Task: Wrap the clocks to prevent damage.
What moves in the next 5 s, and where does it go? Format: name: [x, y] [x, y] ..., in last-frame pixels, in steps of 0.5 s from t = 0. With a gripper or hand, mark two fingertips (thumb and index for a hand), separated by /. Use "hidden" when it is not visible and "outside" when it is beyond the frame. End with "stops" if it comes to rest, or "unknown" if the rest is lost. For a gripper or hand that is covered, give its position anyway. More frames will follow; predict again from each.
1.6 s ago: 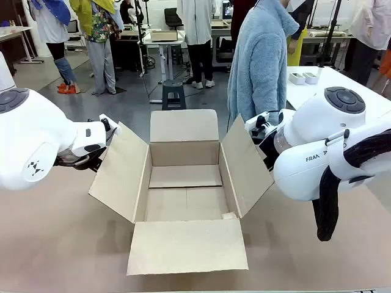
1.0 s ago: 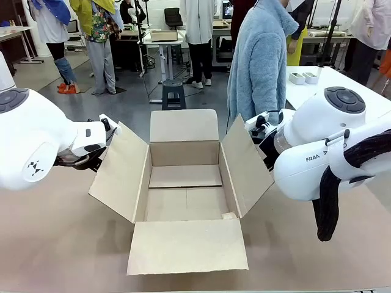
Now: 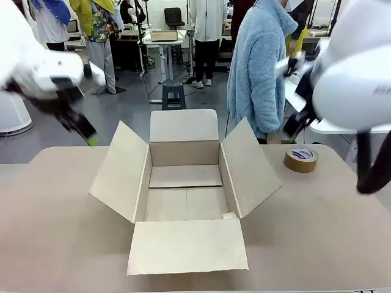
bubble wrap: hidden hidden hidden hidden hidden hidden hidden [306, 88] [308, 89] [319, 99] [329, 106]
hand on the left: [279, 148]/[276, 156] [279, 148]/[276, 156] [280, 148]/[276, 156] [280, 148]/[276, 156] outside outside outside outside outside outside [367, 101]/[367, 109]
robot's left gripper: [95, 147]/[75, 133] [69, 94]/[48, 77] [73, 106]/[53, 90] [74, 80]/[71, 69] [41, 82]/[60, 74] [36, 86]/[53, 79] [36, 86]/[53, 79] [39, 87]/[52, 82] [45, 88]/[50, 86] [46, 86]/[46, 86] [46, 86]/[46, 86]
robot's right gripper: [313, 123]/[288, 140] [332, 68]/[298, 90] [333, 79]/[301, 98] [328, 53]/[306, 58] [328, 81]/[317, 80] [337, 82]/[324, 82] [336, 83]/[324, 82] [338, 84]/[328, 84] [333, 87]/[330, 87] stops

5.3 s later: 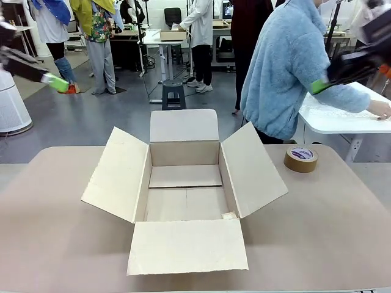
bubble wrap: [337, 109] hidden hidden hidden hidden hidden [327, 95] [327, 95] [331, 91] [330, 94] [327, 98]
hand on the left: [387, 109]/[390, 117] outside outside outside outside outside [325, 96]/[329, 101] [329, 98]/[333, 102] [336, 88]/[340, 91] [335, 86]/[340, 87] [332, 91]/[336, 92]
robot's left gripper: [66, 87]/[66, 87] [108, 117]/[108, 117] [113, 147]/[113, 147] [111, 144]/[111, 143] [115, 145]/[115, 145] [120, 163]/[120, 163] [115, 175]/[115, 175] [121, 173]/[121, 173] stops
robot's right gripper: [311, 91]/[311, 91] [264, 132]/[263, 132] [274, 150]/[274, 150] [272, 148]/[272, 148] [256, 162]/[255, 162] [259, 166]/[259, 166] [266, 181]/[266, 181] [259, 192]/[258, 192] stops

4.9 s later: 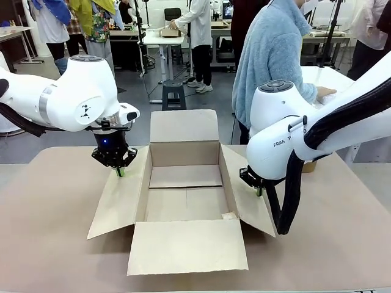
bubble wrap: [327, 98] [327, 98] [332, 90] [326, 100] [324, 100] [322, 99] [316, 98] [315, 98] [315, 98] [314, 98] [307, 95]
hand on the left: [332, 91]/[337, 92] [331, 90]/[336, 92] [331, 90]/[336, 92] [331, 89]/[339, 92] [330, 94]/[337, 96] [326, 97]/[332, 100] [314, 94]/[324, 100] [312, 94]/[323, 100] [312, 94]/[323, 100] [311, 93]/[322, 100] [305, 91]/[312, 97]
hand on the right: outside [309, 84]/[313, 84] [327, 84]/[339, 82] [318, 87]/[327, 86] [315, 89]/[324, 87] [310, 92]/[318, 88] [303, 92]/[311, 87] [302, 92]/[309, 87] [302, 92]/[309, 87] [300, 92]/[307, 88] [292, 86]/[299, 83]

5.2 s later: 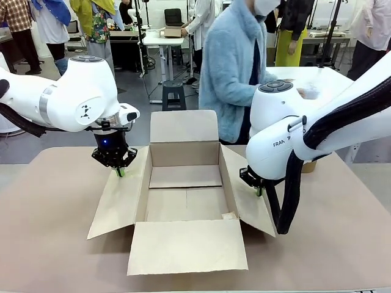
bubble wrap: [303, 93] [246, 93] [205, 76] [192, 100] [189, 160] [188, 183] stops
hand on the left: [302, 90]/[306, 95] [235, 87]/[234, 96] [185, 72]/[185, 84] [171, 93]/[170, 107] [173, 145]/[167, 159] [153, 124]/[149, 135] [147, 142]/[143, 148] [147, 144]/[144, 150] [147, 146]/[145, 152] outside [142, 126]/[134, 129]
hand on the right: [287, 83]/[295, 80] [253, 89]/[252, 95] [227, 76]/[223, 86] [214, 95]/[214, 107] [206, 143]/[211, 158] [224, 125]/[228, 136] [231, 141]/[236, 148] [228, 143]/[232, 150] [226, 142]/[230, 148] [226, 137]/[231, 140] [217, 117]/[216, 124]
robot's left gripper: [121, 175]/[121, 175] [121, 175]/[121, 175] [121, 175]/[121, 175] [121, 175]/[121, 175] [121, 175]/[121, 175] [121, 175]/[121, 175] [121, 175]/[121, 175] [93, 140]/[93, 140] [67, 114]/[67, 114] [68, 118]/[68, 118] [33, 118]/[33, 118]
robot's right gripper: [260, 192]/[260, 192] [260, 192]/[260, 192] [260, 192]/[260, 192] [260, 192]/[260, 192] [260, 192]/[260, 192] [260, 192]/[260, 192] [260, 192]/[260, 192] [288, 161]/[288, 161] [324, 125]/[323, 126] [320, 131]/[320, 131] [353, 129]/[352, 129]

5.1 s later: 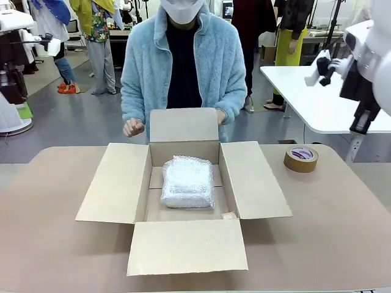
hand on the left: [142, 126]/[134, 129] [145, 149]/[134, 165] [149, 186]/[138, 215] [130, 173]/[140, 206] [155, 175]/[152, 193] [146, 116]/[141, 121] [153, 144]/[151, 150] [145, 147]/[142, 153] [145, 147]/[143, 153] [147, 148]/[144, 154] [151, 148]/[149, 154]
hand on the right: [216, 114]/[213, 120] [196, 125]/[202, 132] [186, 142]/[195, 151] [185, 143]/[197, 154] [188, 166]/[210, 177] [190, 168]/[213, 187] [194, 170]/[216, 189] stops
robot's left gripper: [26, 118]/[26, 118] [20, 116]/[20, 116] [28, 119]/[28, 119] [33, 121]/[33, 121] [32, 121]/[32, 121] [32, 121]/[32, 121] [32, 121]/[32, 121] [34, 122]/[34, 122] [49, 135]/[49, 135] [67, 182]/[67, 182] [65, 187]/[65, 187]
robot's right gripper: [356, 132]/[356, 132] [356, 136]/[356, 137] [362, 138]/[362, 138] [361, 129]/[361, 129] stops

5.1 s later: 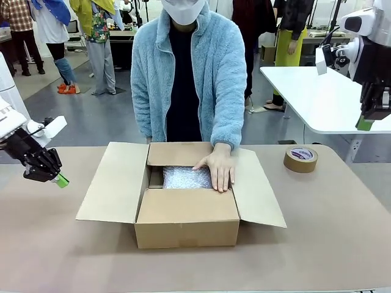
cardboard box: [186, 193] [186, 193] [186, 193] [186, 193] [186, 193] [193, 192] [204, 192] stops
hand on the left: [152, 148]/[150, 154] [153, 148]/[151, 154] [153, 148]/[151, 154] [152, 148]/[150, 154] [152, 148]/[149, 154] [152, 148]/[149, 154] outside outside [150, 150]/[148, 156] [147, 150]/[145, 156] [143, 151]/[141, 157]
hand on the right: [192, 168]/[216, 189] [192, 168]/[216, 190] [193, 169]/[216, 190] [193, 169]/[216, 190] [193, 169]/[216, 190] [193, 170]/[216, 190] [197, 166]/[217, 185] [206, 157]/[219, 171] [215, 148]/[220, 157] [221, 146]/[224, 153] [224, 147]/[227, 154]
robot's left gripper: [64, 187]/[65, 187] [65, 191]/[65, 191] [83, 200]/[83, 200] [101, 196]/[101, 196] [110, 180]/[110, 180] [127, 165]/[127, 165] [155, 162]/[155, 162] [161, 172]/[161, 172] stops

